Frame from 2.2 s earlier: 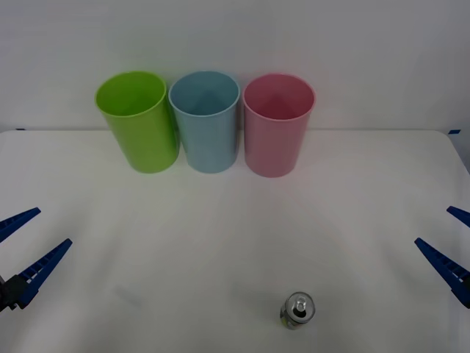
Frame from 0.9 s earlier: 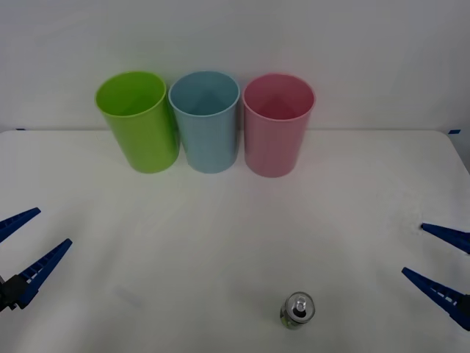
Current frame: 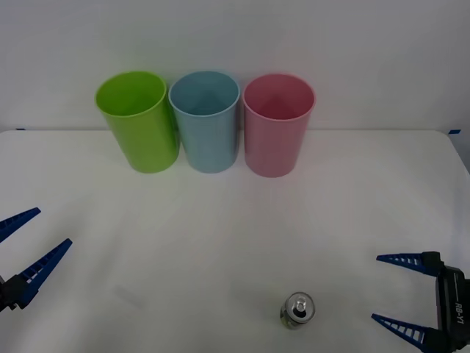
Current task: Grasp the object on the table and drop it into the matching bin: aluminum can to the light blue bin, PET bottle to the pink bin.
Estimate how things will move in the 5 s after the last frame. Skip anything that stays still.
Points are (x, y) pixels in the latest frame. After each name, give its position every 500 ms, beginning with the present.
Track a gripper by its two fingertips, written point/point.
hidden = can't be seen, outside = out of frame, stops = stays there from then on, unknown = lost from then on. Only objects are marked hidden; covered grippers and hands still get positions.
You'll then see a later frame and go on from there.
aluminum can: (297, 310) (297, 310) (297, 310) (297, 310) (297, 310) (297, 310) (297, 311) (297, 311) (297, 307) (302, 283) (311, 244)
robot's right gripper: (376, 311)/(381, 258) (353, 338)/(352, 281) (321, 340)/(323, 284) (300, 340)/(305, 286) (283, 338)/(290, 285) (279, 340)/(286, 286) (279, 338)/(286, 287) (280, 316)/(282, 307) (281, 307)/(281, 304) (282, 286)/(282, 283) (291, 244)/(292, 241)

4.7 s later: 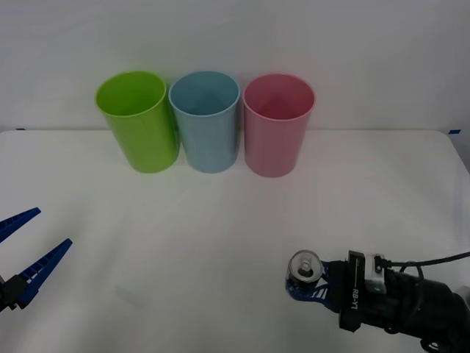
aluminum can: (304, 274) (313, 228) (310, 174) (287, 114) (246, 64) (205, 37) (177, 25) (177, 21) (177, 17) (180, 23) hidden
robot's right gripper: (285, 274)/(285, 271) (293, 226)/(294, 224) (292, 175)/(293, 173) (266, 112)/(268, 110) (226, 55)/(227, 53) (188, 32)/(189, 31) (156, 17)/(158, 16) (160, 10)/(162, 9) (163, 11)/(165, 10) (167, 14)/(171, 12) (151, 25)/(187, 4)

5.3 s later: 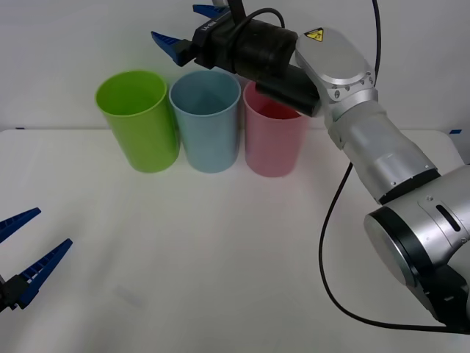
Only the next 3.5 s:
robot's right gripper: (153, 30)/(191, 7) (178, 46)/(211, 18) (222, 96)/(250, 59) (263, 155)/(287, 117) (299, 191)/(325, 158) (329, 227)/(359, 193) (348, 254)/(379, 222) (360, 273)/(390, 242)

